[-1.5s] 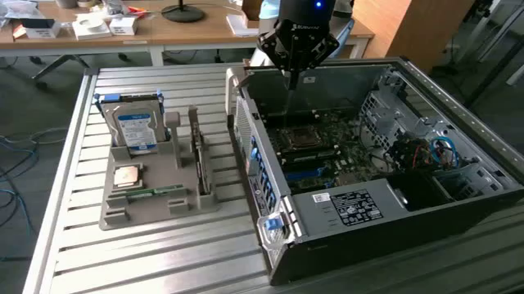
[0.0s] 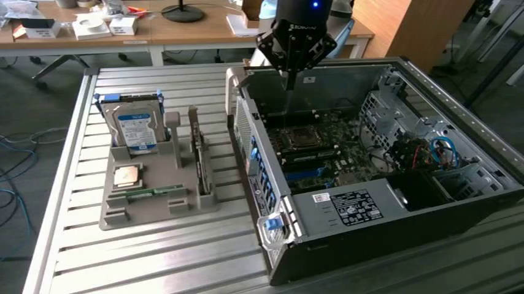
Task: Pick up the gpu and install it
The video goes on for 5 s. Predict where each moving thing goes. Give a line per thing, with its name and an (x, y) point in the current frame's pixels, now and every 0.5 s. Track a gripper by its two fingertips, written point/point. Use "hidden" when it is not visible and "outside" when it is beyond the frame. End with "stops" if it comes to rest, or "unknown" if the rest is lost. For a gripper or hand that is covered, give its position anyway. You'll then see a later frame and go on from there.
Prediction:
gripper: (288, 86)/(288, 86) (286, 87)/(285, 87) (282, 87)/(282, 87) (279, 88)/(279, 88) (277, 88)/(277, 88) (274, 89)/(274, 89) (270, 90)/(270, 90) (267, 90)/(267, 90) (264, 91)/(263, 91) (260, 91)/(259, 91) (256, 92)/(255, 92)

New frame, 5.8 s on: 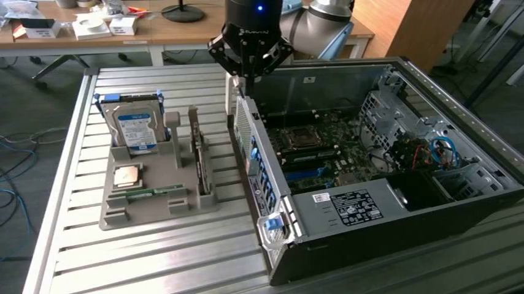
gripper: (249, 93)/(249, 93) (245, 93)/(244, 93) (241, 94)/(240, 94) (235, 95)/(235, 95) (230, 95)/(230, 95) (225, 96)/(225, 96) (221, 97)/(221, 97) (217, 97)/(217, 97) (211, 98)/(211, 98) (205, 99)/(205, 99) (199, 100)/(198, 100)

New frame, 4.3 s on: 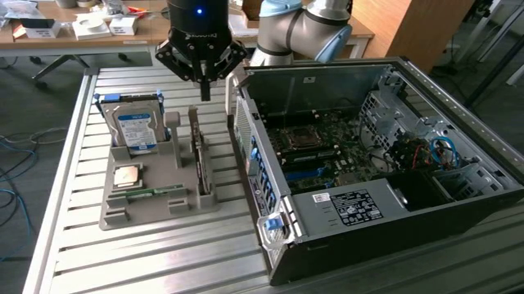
gripper: (208, 99)/(207, 99) (201, 100)/(201, 100) (195, 100)/(195, 100) (192, 101)/(192, 101) (192, 101)/(192, 101) (192, 102)/(192, 102) stops

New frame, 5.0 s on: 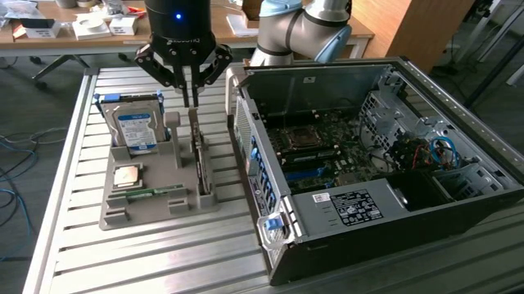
gripper: (194, 105)/(191, 105) (200, 105)/(185, 106) (204, 104)/(180, 105) (204, 104)/(180, 106) (204, 106)/(181, 108) (205, 109)/(181, 111) (205, 110)/(181, 112) (205, 111)/(182, 113) (205, 113)/(182, 115) (205, 116)/(182, 118) (206, 120)/(183, 122)

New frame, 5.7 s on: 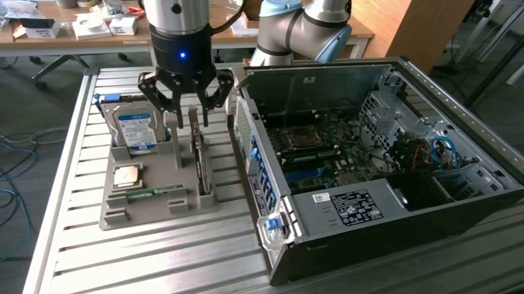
gripper: (206, 124)/(184, 126) (206, 127)/(184, 129) (206, 129)/(185, 131) (207, 132)/(185, 134) (207, 135)/(185, 137) (207, 138)/(186, 140) (207, 140)/(186, 142) (207, 142)/(187, 144) (207, 144)/(187, 146) stops

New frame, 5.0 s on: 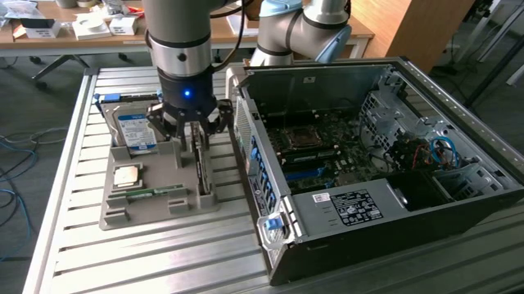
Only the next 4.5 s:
gripper: (208, 146)/(187, 148) (209, 147)/(188, 149) (209, 148)/(188, 150) (209, 151)/(189, 153) (209, 153)/(189, 155) (209, 155)/(190, 157) stops

